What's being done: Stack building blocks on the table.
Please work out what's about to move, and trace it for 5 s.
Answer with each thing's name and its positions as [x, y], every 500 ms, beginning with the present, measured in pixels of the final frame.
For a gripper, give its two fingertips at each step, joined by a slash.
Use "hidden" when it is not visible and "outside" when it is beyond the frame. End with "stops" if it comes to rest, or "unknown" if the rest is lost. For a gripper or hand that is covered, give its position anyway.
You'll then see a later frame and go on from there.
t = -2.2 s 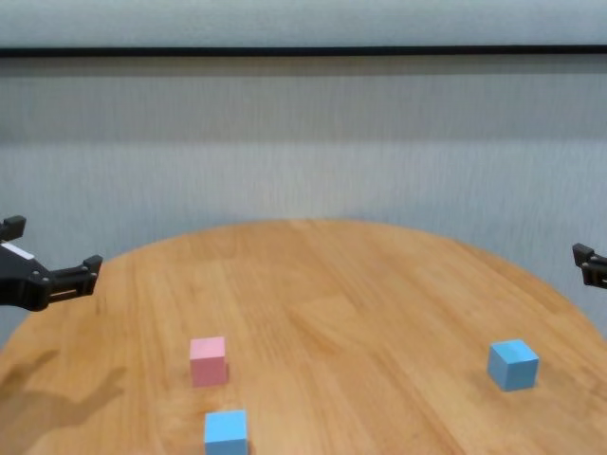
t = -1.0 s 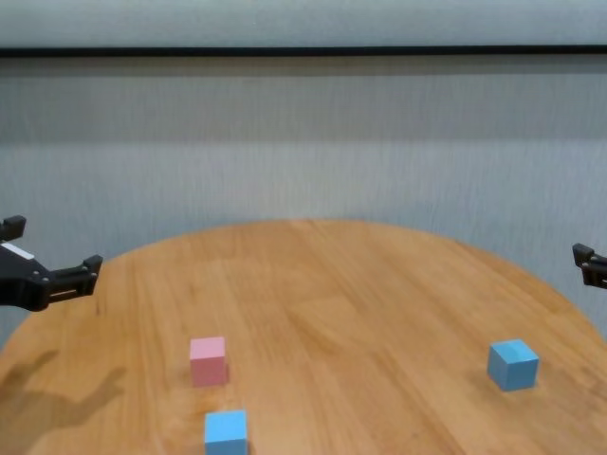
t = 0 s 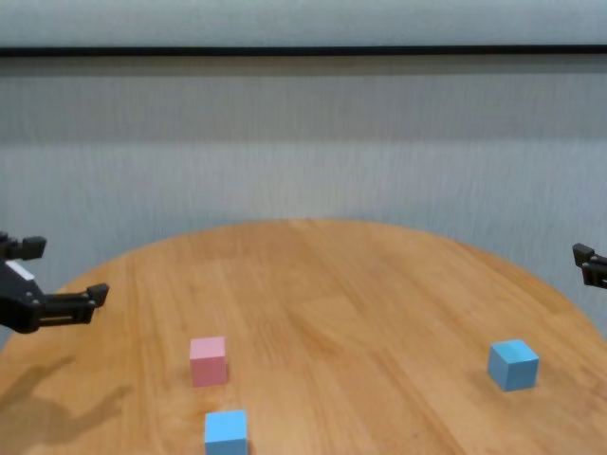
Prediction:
robot's left gripper: [45, 234]/[103, 278] [92, 239]/[144, 290] [148, 275]/[196, 338] [185, 305]/[229, 375] [211, 331]/[254, 400] [231, 346]/[275, 412] [239, 355]/[284, 418] [235, 357]/[279, 416] [229, 358]/[273, 417] [226, 370]/[269, 429] [224, 379]/[267, 438]

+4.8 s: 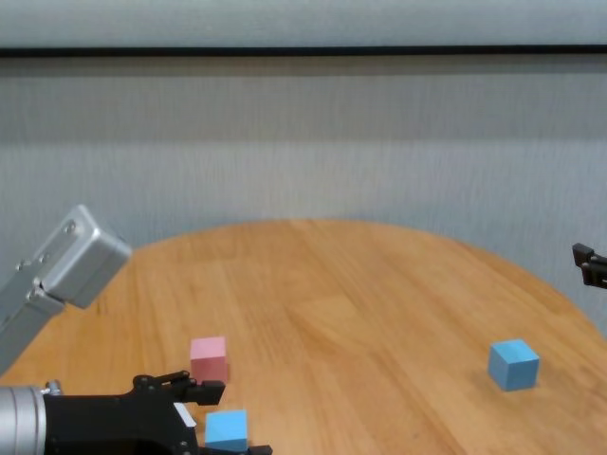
blue cube: [226, 435] [226, 435] [226, 435] [221, 432] [211, 421] [212, 374] [235, 297] [268, 267] [289, 284] [301, 297] [315, 308]
robot's left gripper: [225, 377]/[268, 436] [222, 382]/[265, 439] [220, 385]/[262, 442] [222, 390]/[257, 435] [224, 394]/[247, 422] [227, 355]/[245, 376] [243, 276]/[264, 293] [273, 249]/[294, 263] [291, 267]/[312, 280] [304, 281]/[325, 294] [316, 291]/[337, 304]

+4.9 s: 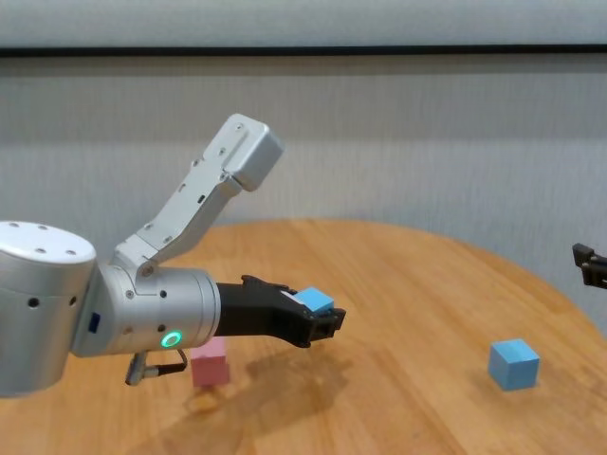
blue cube: [313, 309] [323, 302] [332, 290] [337, 295] [336, 310] [333, 313] [331, 316] stops
robot's left gripper: [314, 289]/[335, 303] [323, 289]/[345, 301] [330, 279]/[352, 291] [336, 279]/[357, 290] [334, 292]/[356, 304] [329, 297]/[352, 309] [319, 281]/[354, 300] [287, 248]/[337, 275] [233, 226]/[287, 259] [167, 225]/[219, 259] [128, 227]/[181, 259]

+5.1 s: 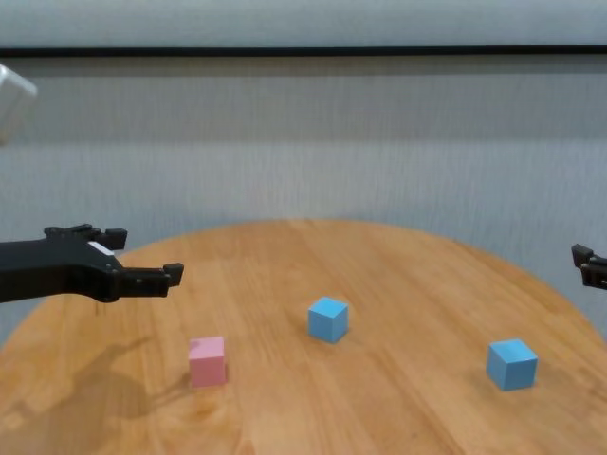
robot's right gripper: [560, 252]/outside [528, 251]/[601, 223] [511, 273]/[588, 263] [495, 305]/[572, 300] [490, 321]/[566, 308] [477, 338]/[551, 320] [461, 345]/[533, 328] [456, 349]/[527, 332] [456, 354]/[526, 338] [453, 359]/[523, 344] [454, 359]/[520, 346]

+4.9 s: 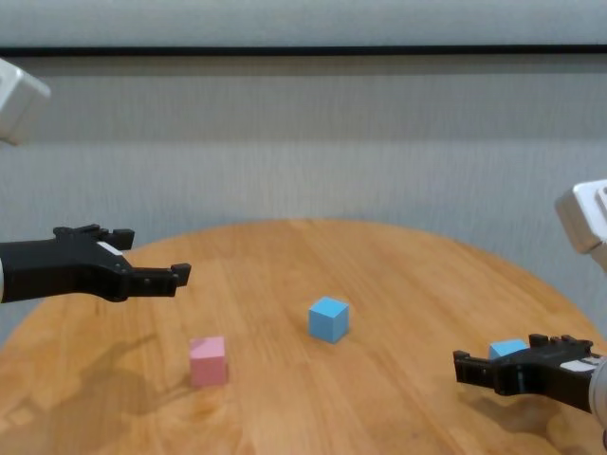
blue cube: [513, 365] [513, 365] [513, 363] [500, 317] [481, 262] [423, 242] [371, 254] [365, 269] [349, 276] [338, 279] [336, 286]
robot's right gripper: [453, 359]/[521, 345] [464, 360]/[517, 350] [477, 361]/[510, 355] [473, 325]/[498, 318] [451, 267]/[475, 258] [395, 238]/[419, 231] [338, 261]/[361, 254] [330, 278]/[351, 269] [325, 278]/[345, 270] [310, 283]/[330, 275] [308, 289]/[328, 281]

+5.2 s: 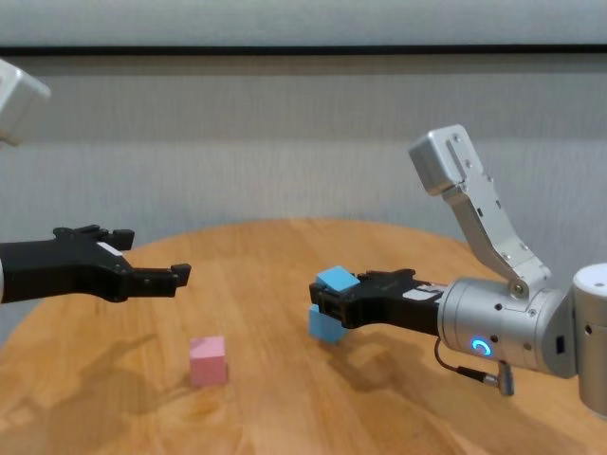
blue cube: [337, 289] [340, 287] [335, 282] [324, 276] [320, 283] [329, 286] [331, 289] stops
robot's right gripper: [308, 291]/[329, 283] [310, 290]/[330, 283] [307, 286]/[327, 278] [296, 281]/[317, 273] [293, 287]/[313, 279] [301, 291]/[322, 282] [303, 293]/[324, 285] [303, 293]/[325, 285] [296, 292]/[327, 279] [296, 269]/[344, 251] [350, 234]/[408, 215]

